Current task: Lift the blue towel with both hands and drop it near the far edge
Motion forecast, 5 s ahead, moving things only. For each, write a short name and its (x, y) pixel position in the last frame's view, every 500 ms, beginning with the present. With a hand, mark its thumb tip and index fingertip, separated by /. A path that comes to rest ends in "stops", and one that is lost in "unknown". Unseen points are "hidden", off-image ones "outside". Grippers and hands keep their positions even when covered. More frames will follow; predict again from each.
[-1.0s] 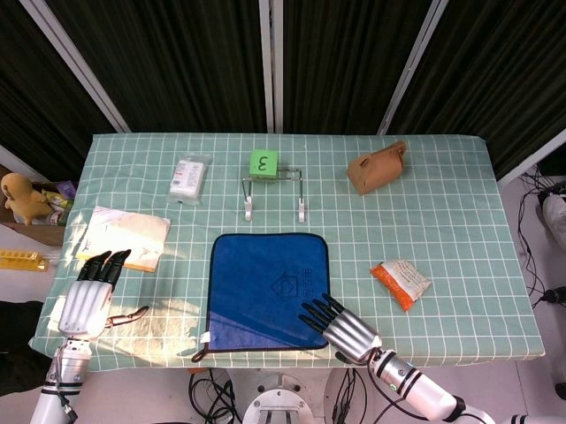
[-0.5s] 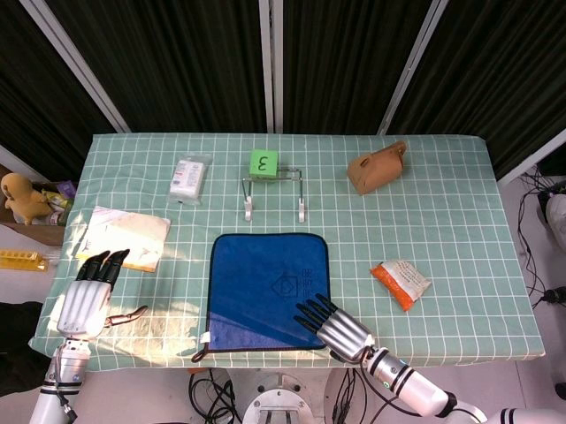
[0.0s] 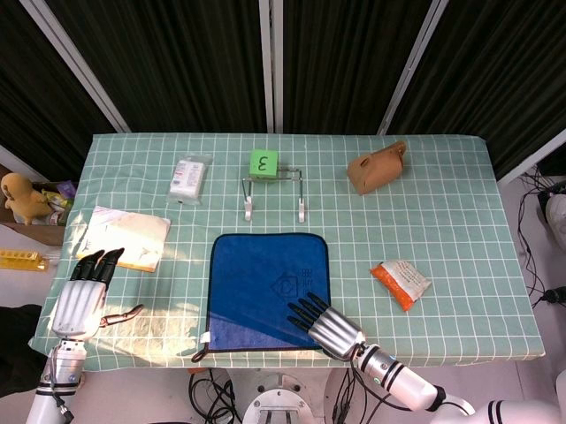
blue towel with grey back: (268, 291) (268, 291) (268, 291) (267, 290) (263, 285) (250, 275) (239, 265) (242, 254) stops
left robot hand: (142, 306)/(123, 249) (141, 305)/(122, 248) (139, 305)/(121, 248) (139, 305)/(121, 248) (147, 307)/(132, 250) (181, 309)/(173, 256) (205, 303)/(201, 259) (206, 298)/(196, 267) (198, 293)/(193, 268) (196, 282)/(190, 267) (190, 274)/(185, 261)
right robot hand: (311, 339)/(287, 318) (305, 328)/(289, 314) (300, 321)/(290, 313) (300, 318)/(295, 313) (283, 298)/(279, 292) (248, 257)/(245, 250) (230, 227)/(226, 220) (234, 213)/(230, 205) (242, 211)/(239, 203) (249, 212)/(245, 203) (254, 212)/(251, 204)

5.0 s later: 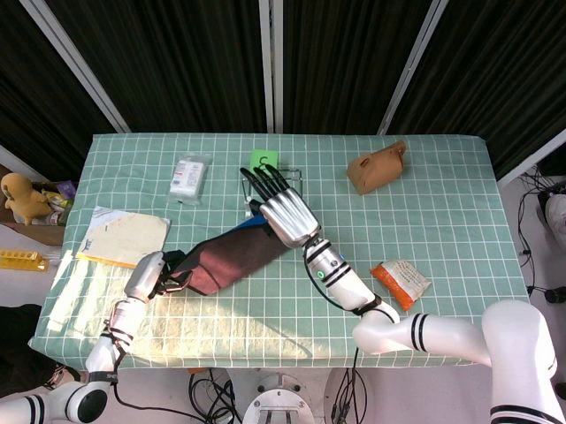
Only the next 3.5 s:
blue towel with grey back: (241, 253) (249, 244) (264, 227) (264, 195) (259, 174) (264, 174) (265, 185) (265, 185)
left robot hand: (190, 274)/(185, 261) (184, 273)/(186, 259) (199, 238)/(202, 226) (206, 177)/(207, 167) (196, 148)/(195, 139) (205, 139)/(199, 120) (192, 140)/(166, 87) (148, 174)/(116, 115)
right robot hand: (254, 212)/(251, 204) (284, 208)/(281, 201) (310, 196)/(305, 187) (310, 169)/(307, 156) (307, 144)/(309, 131) (308, 139)/(312, 117) (314, 155)/(325, 99) (356, 198)/(361, 141)

